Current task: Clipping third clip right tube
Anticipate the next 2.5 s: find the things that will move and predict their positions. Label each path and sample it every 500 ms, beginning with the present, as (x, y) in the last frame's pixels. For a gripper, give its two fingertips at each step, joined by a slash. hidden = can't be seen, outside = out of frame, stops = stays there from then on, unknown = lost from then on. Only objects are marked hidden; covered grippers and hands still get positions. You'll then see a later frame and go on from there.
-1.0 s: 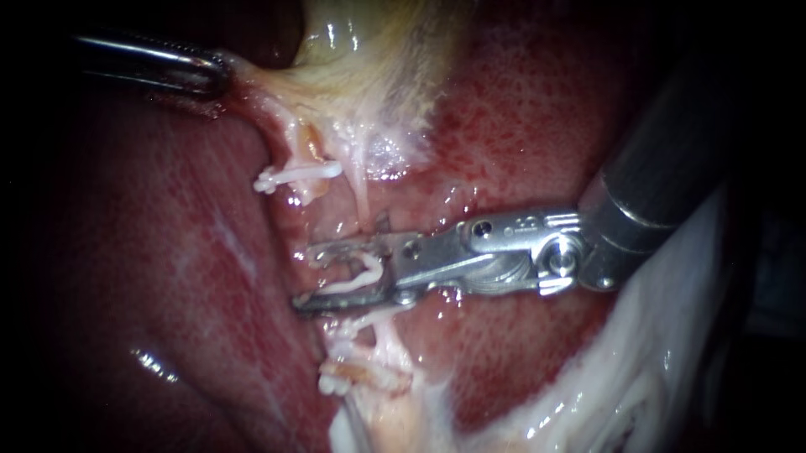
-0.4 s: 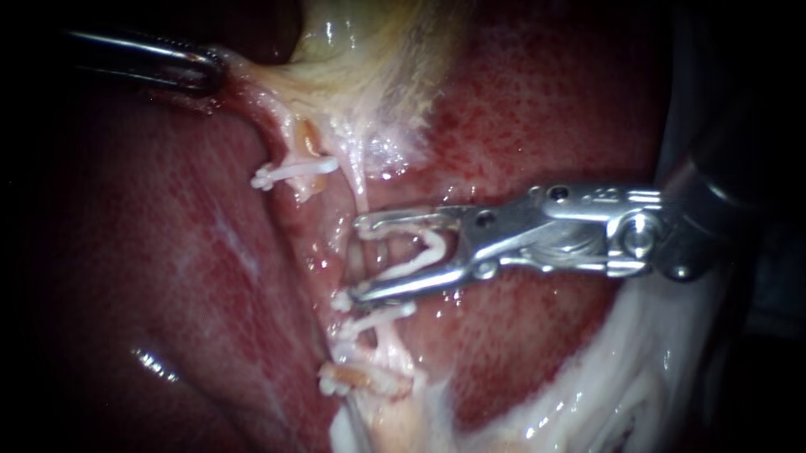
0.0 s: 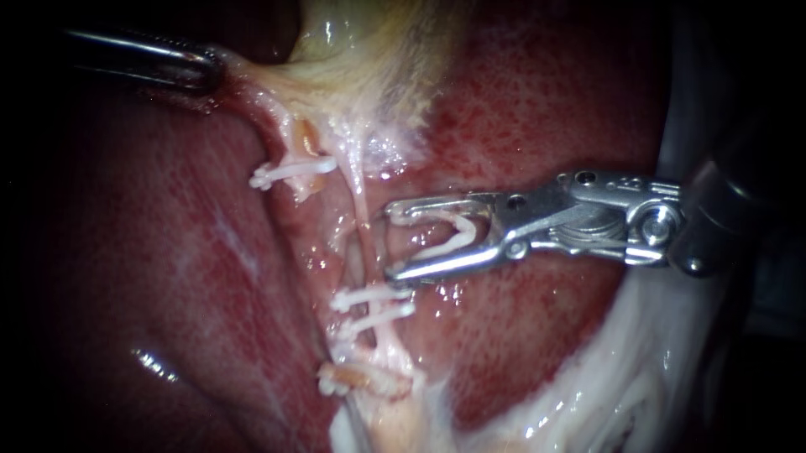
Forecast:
white surgical clip: (431, 237) (397, 262) (363, 262) (358, 253) (354, 243) (351, 238)
right gripper: (387, 209)/(388, 273) (353, 238)/(355, 298) (319, 237)/(321, 297) (314, 235)/(317, 279) (310, 233)/(312, 260) (307, 232)/(310, 249)

